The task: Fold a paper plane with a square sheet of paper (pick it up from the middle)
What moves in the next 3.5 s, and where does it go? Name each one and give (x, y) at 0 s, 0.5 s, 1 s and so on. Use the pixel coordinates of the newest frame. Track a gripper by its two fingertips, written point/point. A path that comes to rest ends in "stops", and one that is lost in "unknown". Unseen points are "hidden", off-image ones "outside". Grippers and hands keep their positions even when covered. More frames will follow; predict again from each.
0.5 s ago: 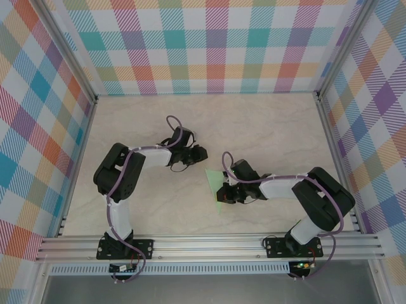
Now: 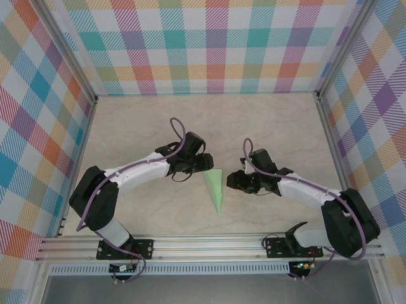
green paper plane: (215, 186) (214, 187) (213, 189) (212, 184) (216, 172) stops
robot's left gripper: (197, 166)/(210, 164) (197, 177)/(209, 175) (191, 177)/(203, 175) (175, 174)/(187, 169) (161, 177)/(175, 171) (144, 175)/(166, 166) (113, 164)/(136, 155) (121, 156)/(143, 152)
robot's right gripper: (226, 184)/(233, 186) (217, 192)/(224, 194) (211, 197)/(215, 198) (213, 190)/(214, 190) (214, 176)/(217, 176) (222, 152)/(237, 151) (280, 156)/(303, 160) (267, 149)/(289, 150)

